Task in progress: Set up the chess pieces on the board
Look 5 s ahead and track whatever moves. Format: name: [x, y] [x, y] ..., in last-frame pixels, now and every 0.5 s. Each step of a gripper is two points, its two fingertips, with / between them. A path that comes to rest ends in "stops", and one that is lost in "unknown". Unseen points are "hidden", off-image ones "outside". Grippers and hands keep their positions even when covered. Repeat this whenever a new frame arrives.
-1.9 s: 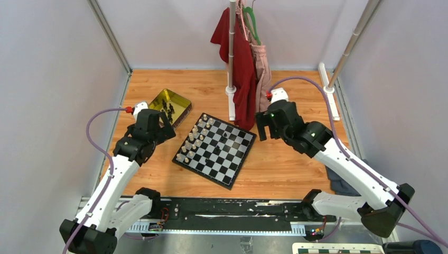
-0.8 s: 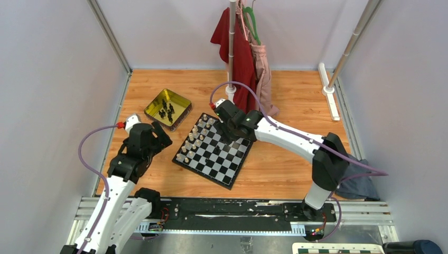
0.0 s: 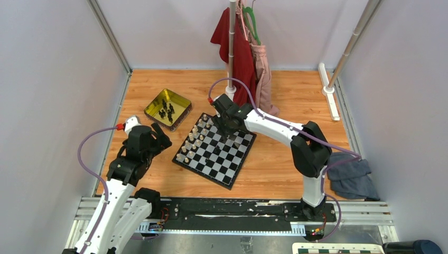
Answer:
black chess pawn: [225, 134] [225, 134] [225, 134] [225, 134] [225, 134] [225, 134] [231, 132] [240, 133] stops
robot's right gripper: [224, 135]/[232, 129] [223, 134]/[231, 129] [223, 133]/[229, 129] [223, 133]/[228, 130] [224, 133]/[226, 132] [225, 133]/[225, 133] [230, 132]/[230, 132] [239, 131]/[239, 131] [241, 132]/[241, 132] stops

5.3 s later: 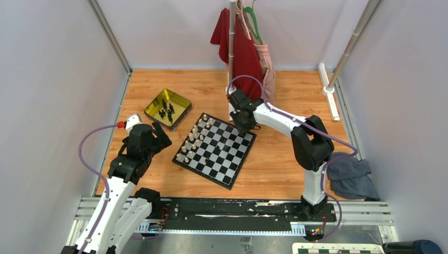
black chess pawn: [223, 140] [223, 140] [223, 140] [223, 140] [223, 140] [223, 140] [223, 140] [223, 139] [228, 139] [234, 139] [238, 139]
robot's right gripper: [241, 132]/[245, 131] [235, 129]/[241, 126] [224, 135]/[229, 131] [221, 138]/[226, 134] [220, 138]/[225, 135] [221, 140]/[225, 138] [221, 140]/[224, 138] [222, 139]/[222, 138] [228, 140]/[229, 139] [235, 142]/[236, 141] [240, 140]/[240, 139]

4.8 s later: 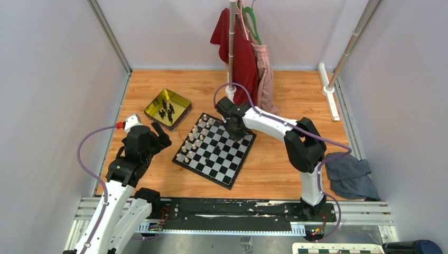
robot's right gripper: [237, 140]/[238, 140] [240, 139]/[241, 139] [239, 139]/[241, 139] [239, 141]/[242, 139] [237, 139]/[242, 136] [225, 140]/[230, 136] [217, 141]/[223, 137] [216, 145]/[222, 141] [215, 147]/[221, 144] [216, 148]/[220, 146] [218, 147]/[218, 147]

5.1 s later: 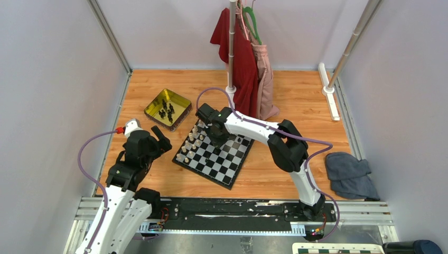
black chess pawn: [218, 147] [222, 146] [227, 146] [232, 145] [236, 145] stops
robot's right gripper: [218, 147]/[219, 147] [223, 146]/[223, 146] [232, 145]/[233, 145] [236, 144]/[236, 144] [236, 144]/[237, 144] [235, 145]/[237, 144] [235, 146]/[238, 144] [233, 143]/[239, 140] [220, 144]/[228, 139] [214, 150]/[222, 145] [215, 152]/[221, 147]

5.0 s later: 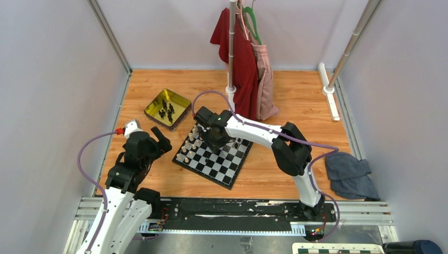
black chess pawn: [216, 151] [216, 151] [216, 151] [216, 151] [217, 151] [222, 151] [229, 151] [233, 150] stops
robot's right gripper: [215, 152]/[221, 147] [213, 151]/[218, 147] [214, 151]/[218, 148] [214, 152]/[217, 150] [216, 152]/[216, 152] [223, 151]/[223, 151] [232, 151]/[232, 151] [233, 150]/[233, 150] [233, 151]/[235, 150] [232, 152]/[236, 149] [227, 146]/[234, 142]

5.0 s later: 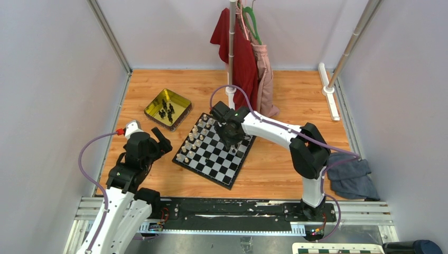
black chess pawn: [208, 154] [208, 154] [208, 154] [208, 154] [208, 154] [208, 154] [208, 154] [208, 154] [212, 153] [223, 156] [227, 159]
robot's right gripper: [228, 147]/[235, 143] [216, 145]/[223, 140] [209, 151]/[216, 146] [206, 154]/[214, 149] [205, 156]/[212, 151] [206, 157]/[212, 153] [207, 157]/[211, 155] [208, 156]/[209, 156] [214, 153]/[215, 153] [227, 156]/[227, 155] [229, 158]/[229, 157]

